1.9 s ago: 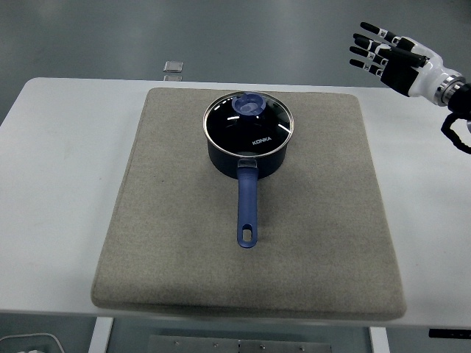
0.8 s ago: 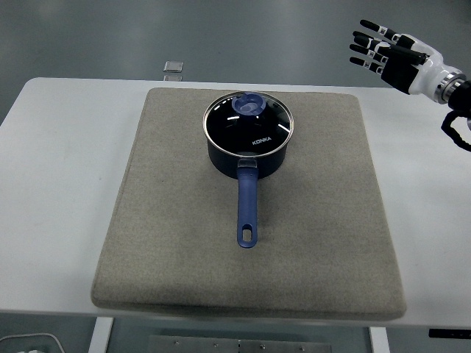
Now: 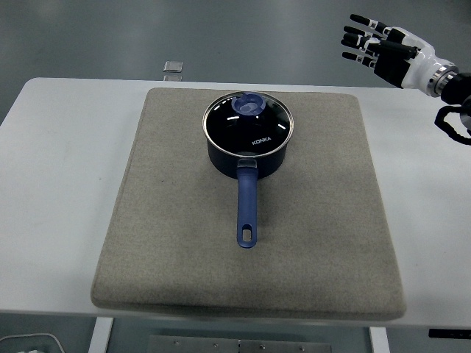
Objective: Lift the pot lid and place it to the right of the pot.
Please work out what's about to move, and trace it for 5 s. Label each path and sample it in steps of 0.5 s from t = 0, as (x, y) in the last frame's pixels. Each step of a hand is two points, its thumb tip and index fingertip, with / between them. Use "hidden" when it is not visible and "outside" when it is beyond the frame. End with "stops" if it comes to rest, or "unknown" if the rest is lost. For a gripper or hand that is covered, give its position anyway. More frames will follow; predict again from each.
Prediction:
black and white robot hand: (344, 37)/(351, 16) (323, 32)/(328, 2) (292, 72)/(283, 29) (263, 91)/(240, 45) (271, 108)/(234, 72) (267, 117)/(225, 85) (262, 121)/(220, 90) (266, 121)/(227, 94) (267, 121)/(233, 96) (265, 120)/(236, 97) (265, 120)/(239, 98)

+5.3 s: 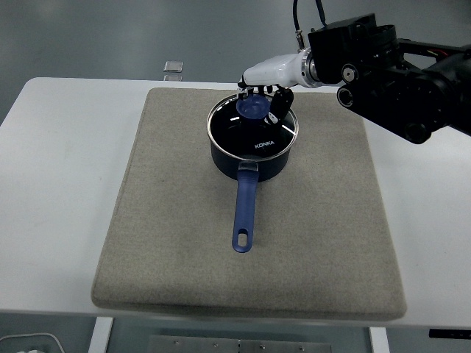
glass lid with blue knob: (252, 127) (243, 128) (265, 104) (301, 90) (339, 105) (341, 128) (339, 134) (337, 138) stops
black and white robot hand: (266, 121)/(241, 99) (260, 120)/(233, 98) (282, 97)/(258, 72) (320, 86)/(301, 58) (354, 103)/(342, 76) (355, 127)/(344, 101) (351, 132)/(337, 108) (342, 129)/(321, 99) (302, 109)/(291, 75) (290, 73)/(291, 45) (301, 54)/(305, 32)

